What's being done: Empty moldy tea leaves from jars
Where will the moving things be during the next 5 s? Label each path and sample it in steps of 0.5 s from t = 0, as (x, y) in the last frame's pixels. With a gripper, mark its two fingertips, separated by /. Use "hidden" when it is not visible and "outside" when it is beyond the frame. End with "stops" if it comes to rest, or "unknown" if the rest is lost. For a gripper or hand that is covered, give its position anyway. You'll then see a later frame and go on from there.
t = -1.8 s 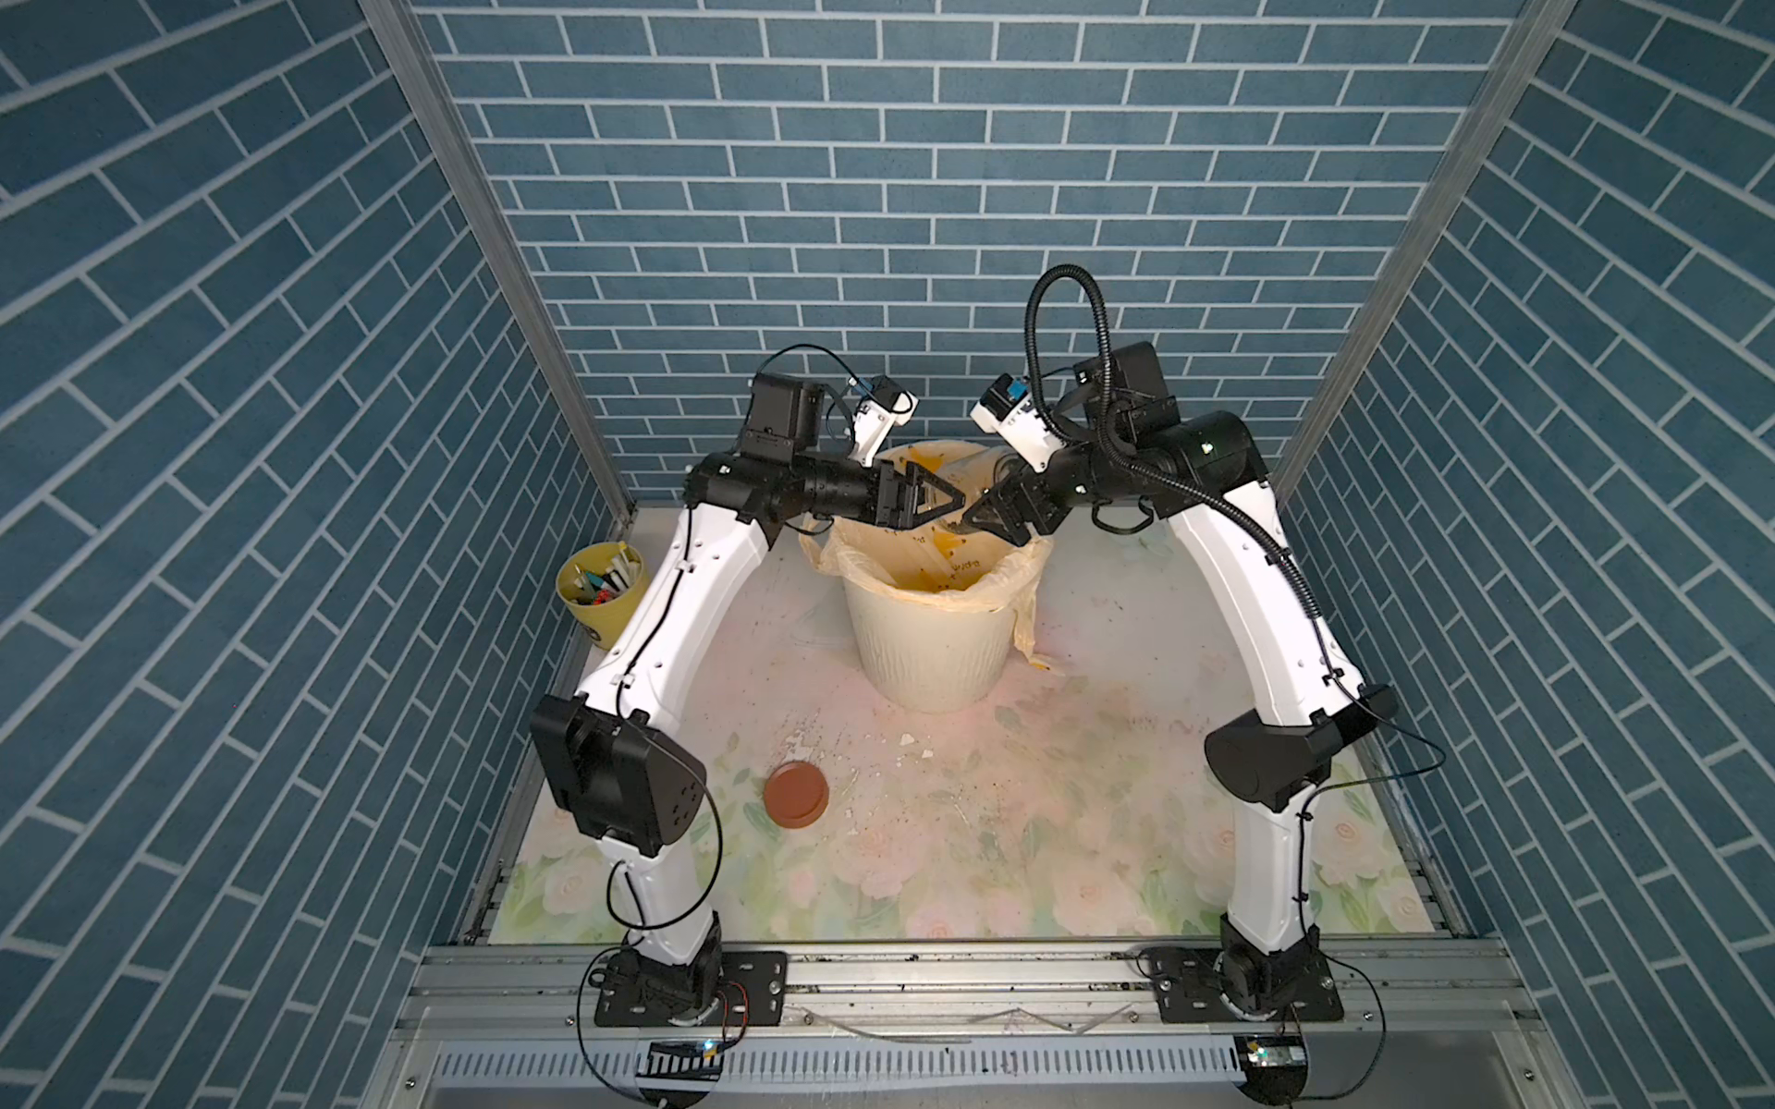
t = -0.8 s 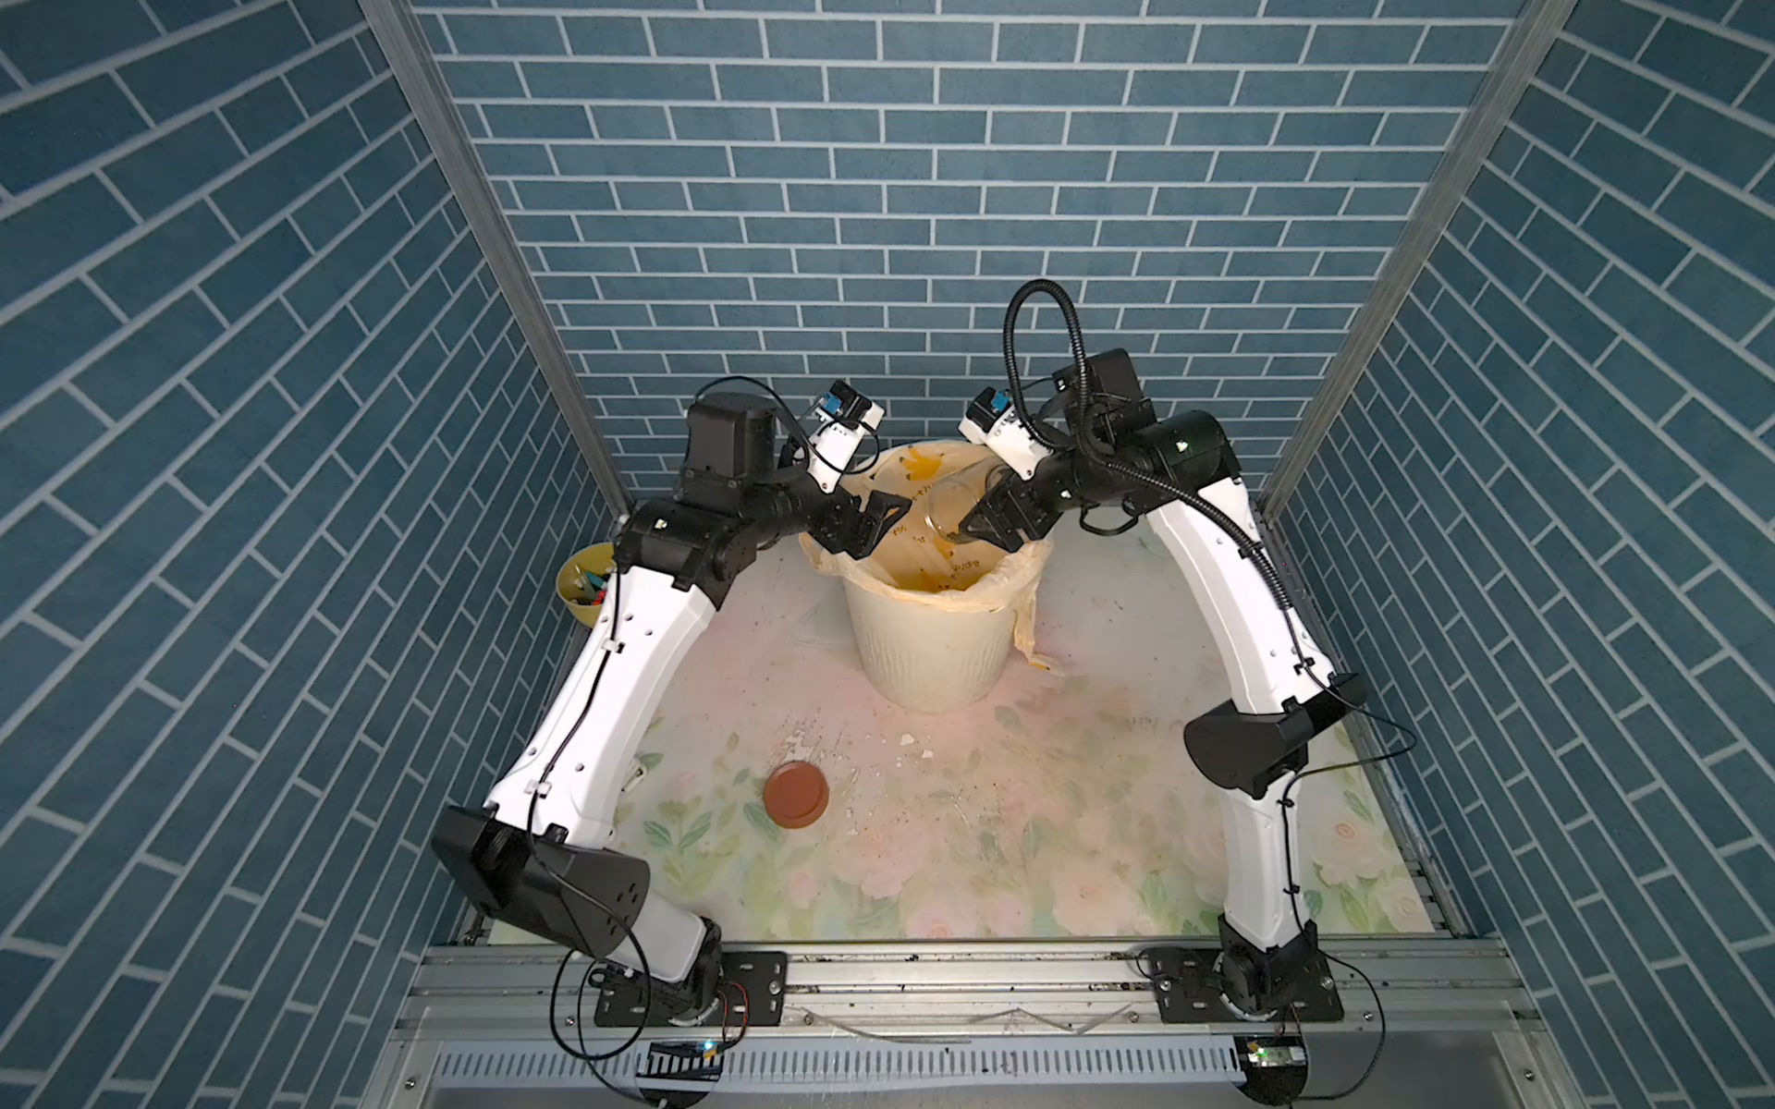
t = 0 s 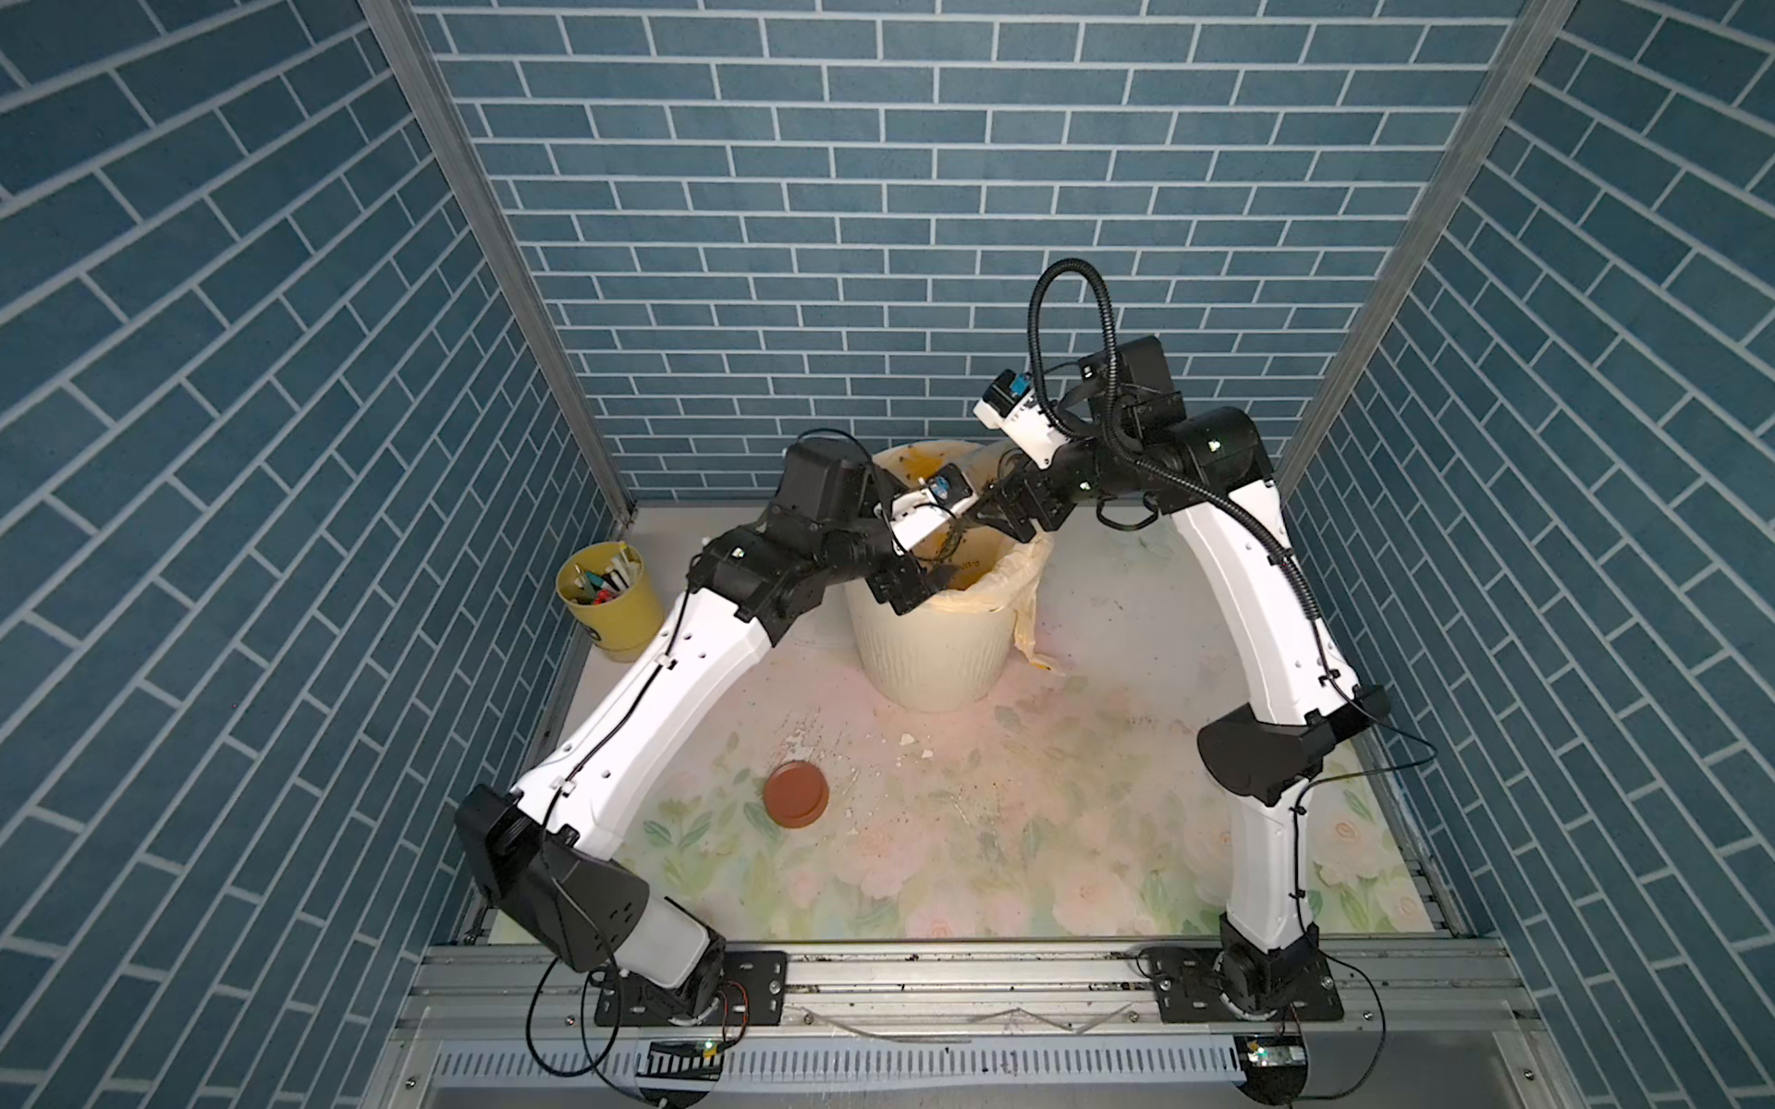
clear glass jar: (965, 505) (965, 507) (961, 512) (960, 513) (960, 513) (960, 513) (960, 511) (957, 501) (948, 452) (937, 445) (935, 438)
left gripper: (954, 574)/(937, 546) (966, 569)/(949, 539) (975, 564)/(953, 529) (981, 558)/(954, 520) (986, 548)/(956, 510) (987, 544)/(957, 505) (987, 541)/(957, 502) (978, 536)/(948, 497) (970, 489)/(930, 465) (966, 481)/(913, 466) (968, 468)/(910, 459)
right gripper: (971, 518)/(982, 496) (968, 525)/(980, 501) (966, 536)/(977, 508) (965, 540)/(976, 512) (965, 541)/(976, 513) (965, 538)/(976, 511) (965, 536)/(976, 508) (976, 531)/(983, 510) (1003, 534)/(1016, 519) (1016, 546)/(1028, 532) (1019, 554)/(1031, 540)

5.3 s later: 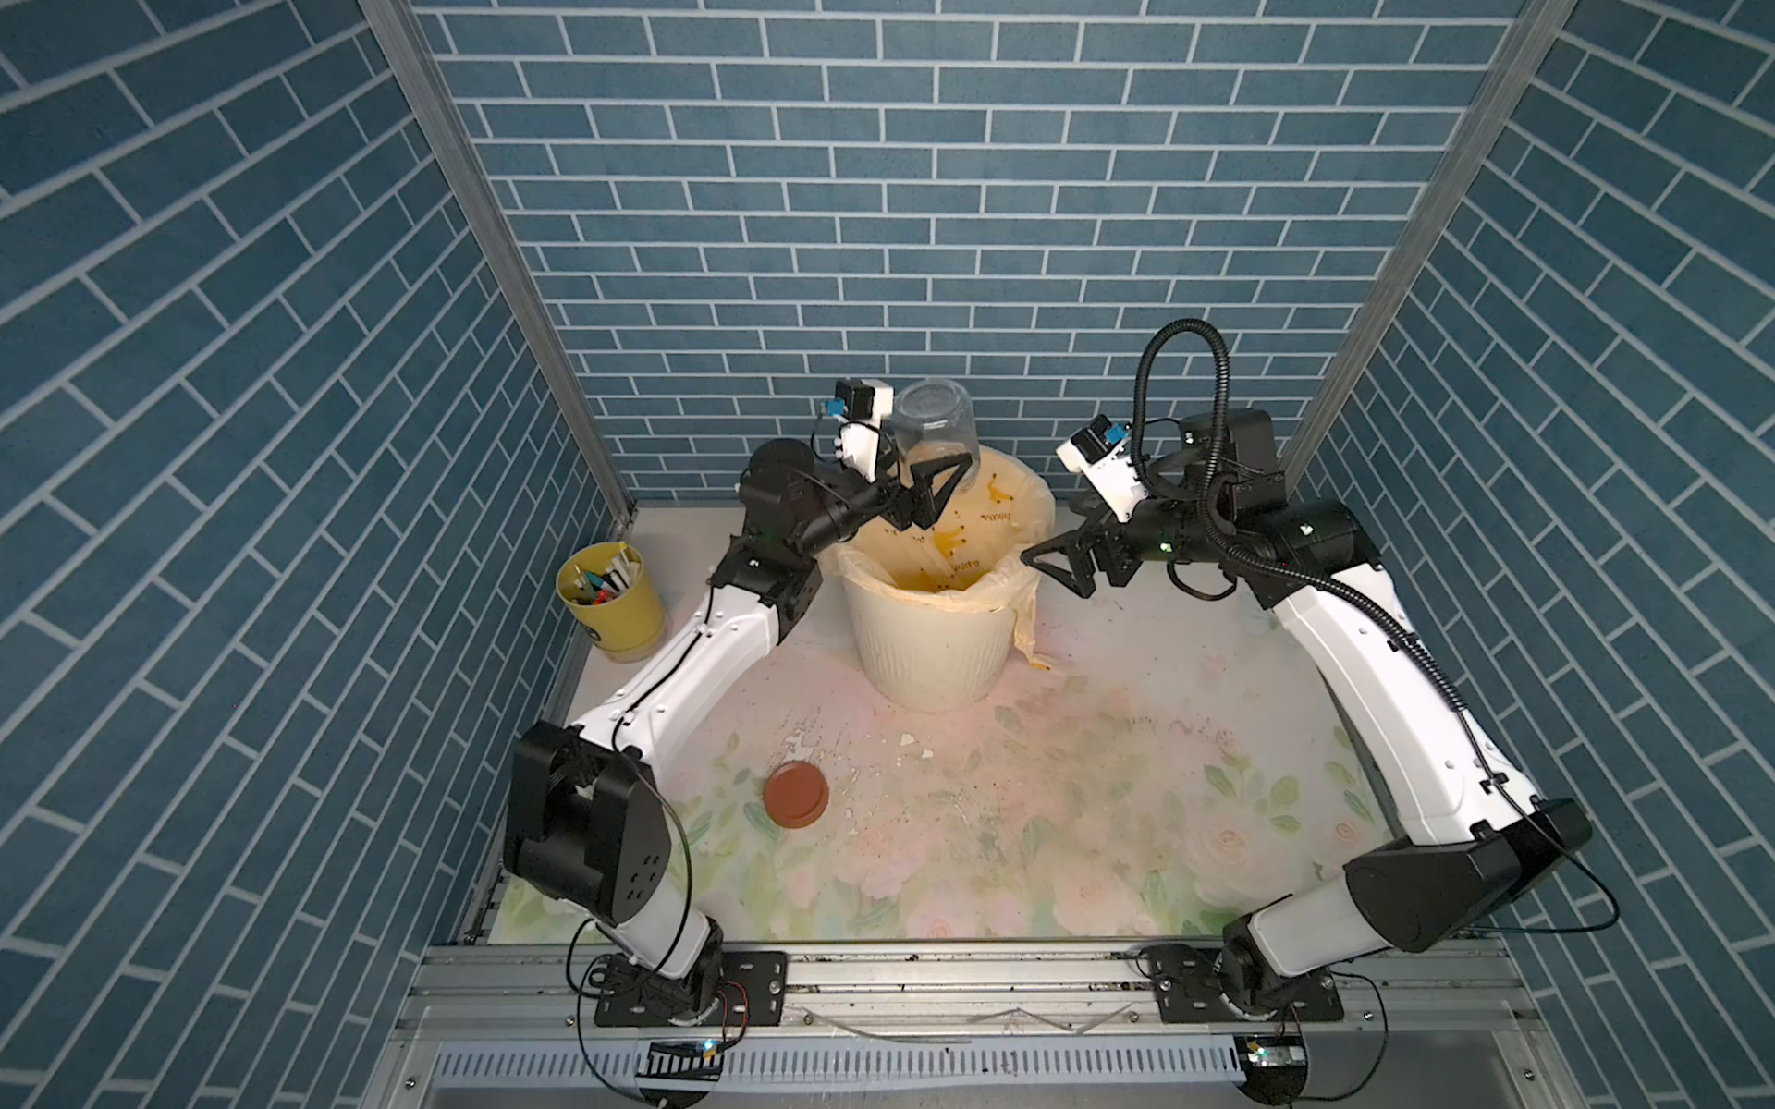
clear glass jar: (935, 433) (928, 418) (935, 406) (935, 415) (937, 406) (941, 396) (942, 389) (940, 383) (943, 391) (935, 385) (1015, 427)
left gripper: (971, 457)/(910, 452) (965, 448)/(900, 441) (973, 433)/(908, 427) (973, 441)/(911, 434) (975, 435)/(914, 421) (977, 426)/(916, 409) (978, 420)/(920, 398) (976, 416)/(924, 388) (976, 416)/(918, 394) (976, 438)/(918, 405) (918, 451)/(879, 427)
right gripper: (1021, 557)/(1032, 543) (1018, 556)/(1032, 542) (1018, 554)/(1031, 540) (1012, 524)/(1025, 507) (1002, 469)/(1016, 450) (995, 444)/(1009, 429) (985, 430)/(1000, 413) (973, 416)/(990, 399) (971, 394)/(985, 377) (954, 383)/(971, 369) (1008, 428)/(1024, 411)

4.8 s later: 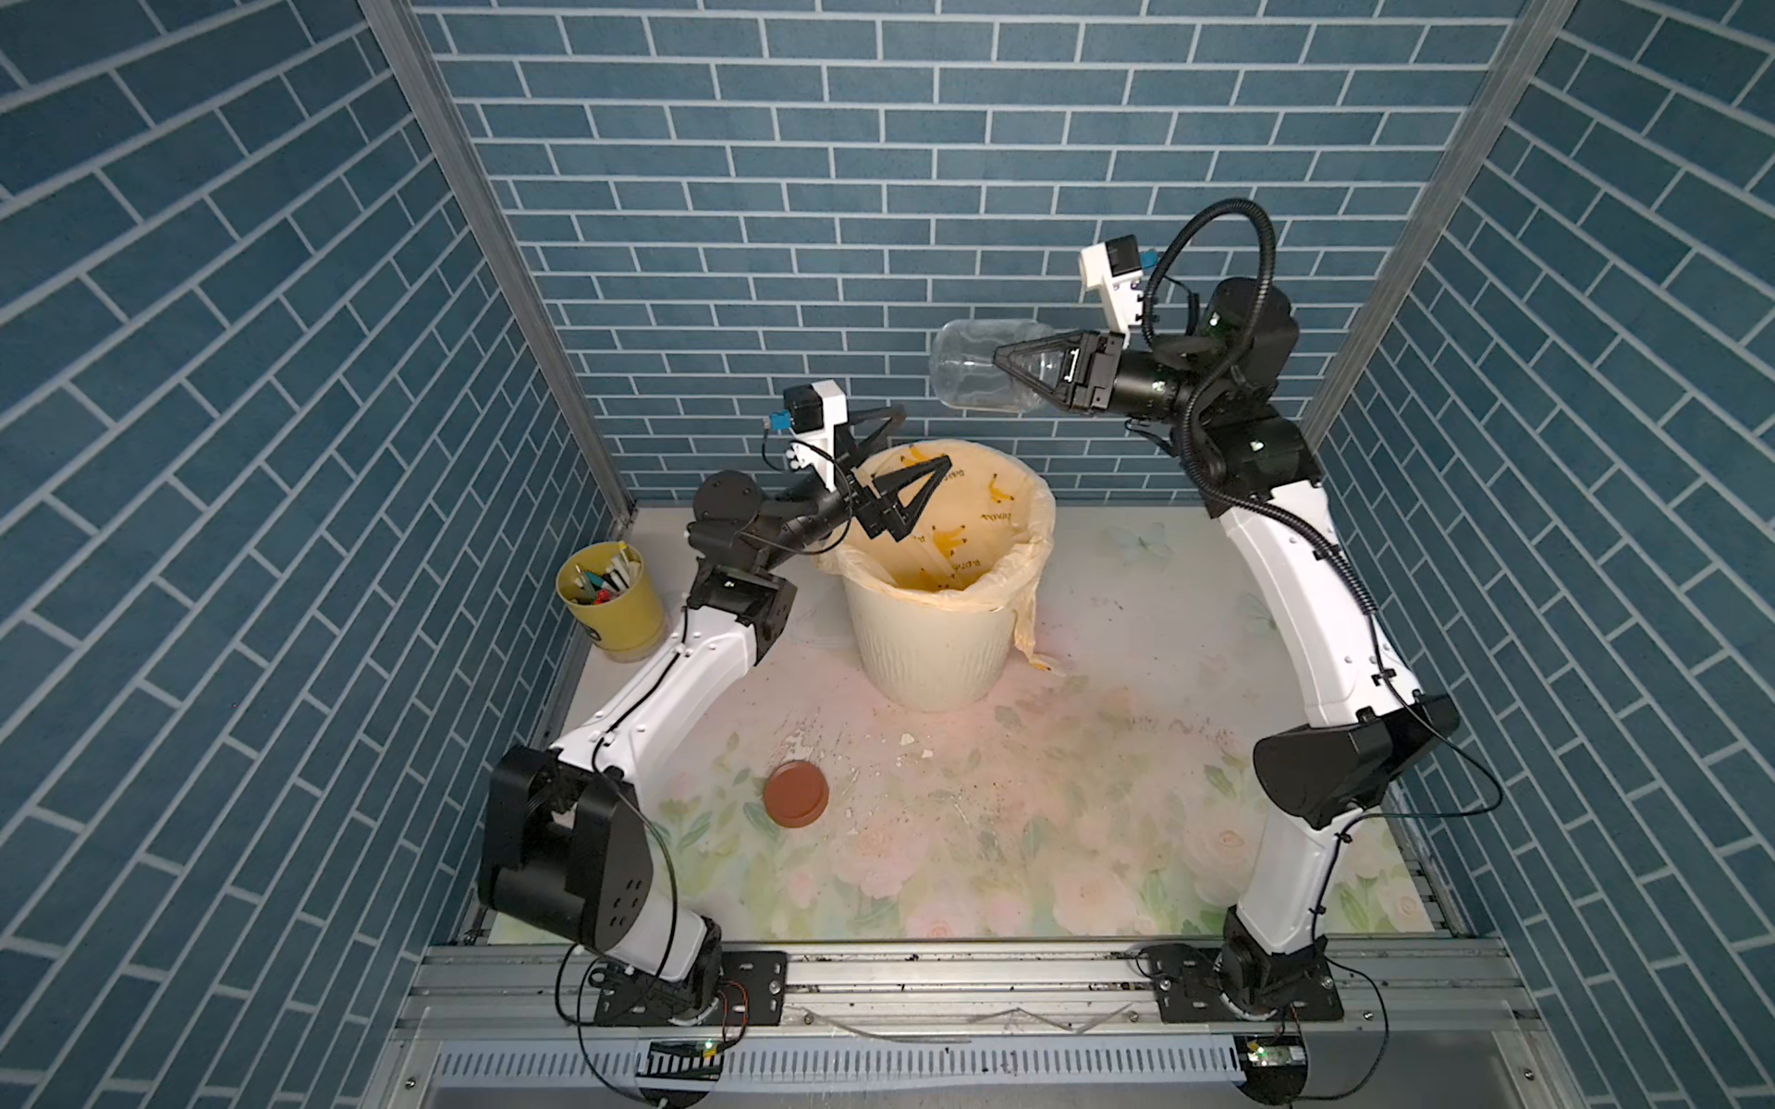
clear glass jar: (993, 366) (1048, 518) (1071, 693) (1048, 785) (1037, 801) stops
left gripper: (949, 460)/(901, 413) (871, 438)/(846, 449) (826, 482)/(804, 494) (804, 516)/(782, 527) (799, 524)/(777, 535) (799, 534)/(777, 543) (779, 540)/(758, 551) (738, 560)/(718, 571) (746, 615)/(704, 624) (771, 657)/(682, 660) (768, 654)/(682, 657)
right gripper: (993, 358)/(1009, 344) (1032, 535)/(1046, 513) (1048, 715)/(1068, 688) (1021, 807)/(1048, 785) (1007, 823)/(1037, 796) (990, 816)/(1013, 788) (1019, 753)/(1040, 730) (1126, 627)/(1145, 615) (1184, 704)/(1190, 668) (1173, 699)/(1181, 660) (1165, 696)/(1173, 654)

